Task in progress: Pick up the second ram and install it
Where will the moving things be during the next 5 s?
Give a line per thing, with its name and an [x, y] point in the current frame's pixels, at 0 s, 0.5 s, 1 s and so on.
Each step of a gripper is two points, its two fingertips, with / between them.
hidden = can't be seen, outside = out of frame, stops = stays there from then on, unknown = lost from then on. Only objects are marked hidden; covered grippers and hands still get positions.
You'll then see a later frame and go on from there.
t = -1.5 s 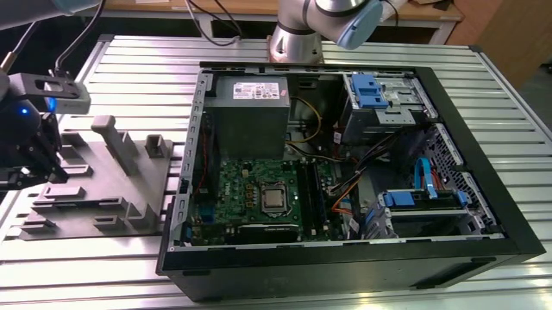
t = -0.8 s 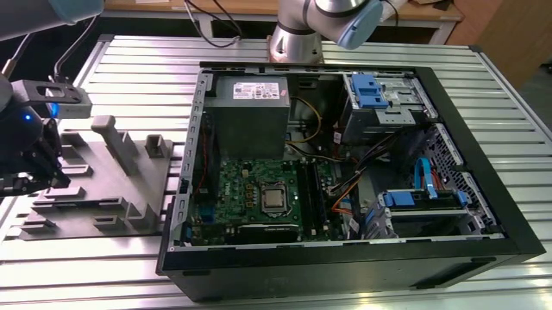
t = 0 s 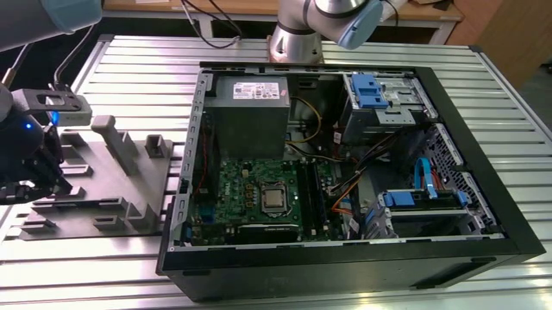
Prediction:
gripper: [71, 200]/[71, 200] [73, 202]/[73, 202] [76, 204]/[76, 205] [77, 205]/[77, 206] [77, 206]/[77, 206] [79, 201]/[76, 210] [80, 199]/[76, 213] stops

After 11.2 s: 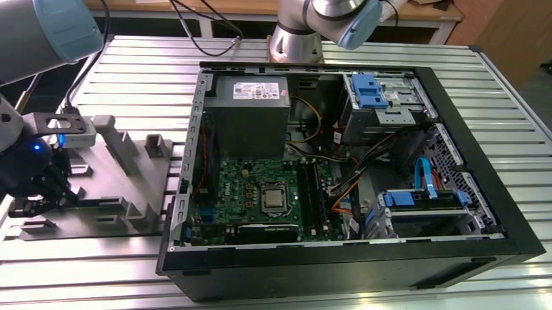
RAM stick: [77, 203] [76, 203] [74, 202] [73, 201] [71, 198] [68, 195] [66, 192] [60, 186] [52, 179] [44, 171] [37, 162]
gripper: [78, 209]/[78, 210] [78, 209]/[78, 210] [78, 209]/[77, 210] [76, 208]/[75, 209] [72, 205]/[72, 206] [69, 202]/[69, 203] [65, 198]/[65, 200] [59, 193]/[58, 194] [51, 186]/[51, 187] [43, 179]/[42, 180] [34, 171]/[34, 172]

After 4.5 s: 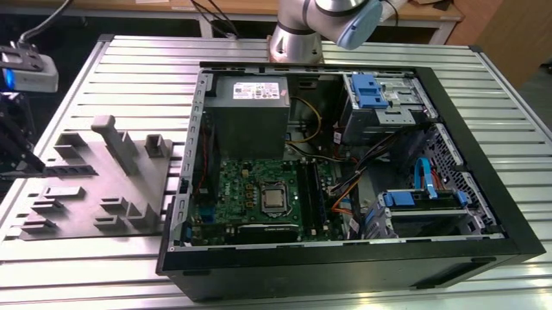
RAM stick: [44, 171] [37, 162] [29, 153] [22, 143] [14, 135] [5, 126] [0, 117] [0, 111] [0, 108] stops
gripper: [43, 179]/[42, 180] [34, 171]/[34, 172] [25, 162]/[24, 164] [16, 154]/[15, 155] [6, 145]/[5, 146] outside outside outside outside outside outside

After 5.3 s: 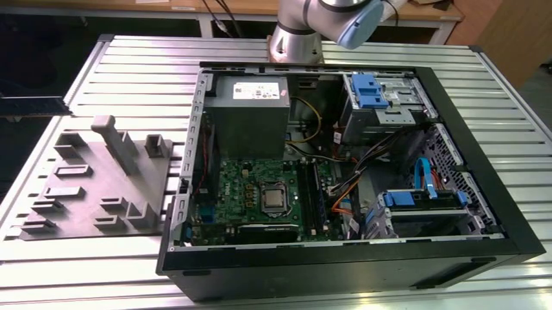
RAM stick: [3, 107] [22, 107] [40, 108] [59, 108] [82, 108] [102, 108] [121, 108] [141, 108] [162, 109] [184, 109] [205, 109]
gripper: [1, 118]/[0, 119] [19, 117]/[18, 119] [37, 117]/[37, 118] [58, 117]/[58, 118] [79, 117]/[79, 118] [99, 117]/[99, 118] [120, 117]/[119, 118] [140, 116]/[140, 118] [160, 116]/[159, 117] [179, 116]/[179, 117] [198, 116]/[198, 117]

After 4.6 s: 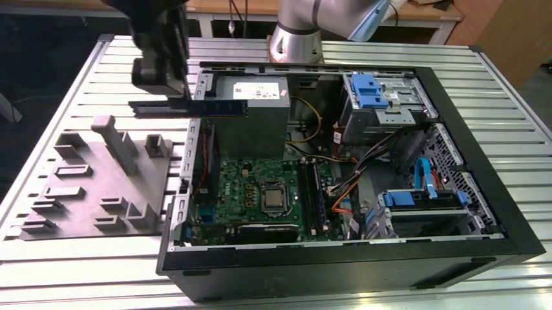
RAM stick: [189, 109] [209, 109] [227, 109] [243, 109] [260, 111] [266, 115] [270, 118] [271, 122] [271, 124] [271, 129] [272, 133]
gripper: [183, 116]/[182, 117] [202, 116]/[202, 117] [221, 115]/[221, 117] [240, 115]/[240, 116] [255, 116]/[255, 117] [263, 120]/[263, 121] [267, 125]/[267, 126] [267, 126]/[267, 127] [267, 129]/[267, 130] [267, 134]/[267, 135] [268, 138]/[268, 139]

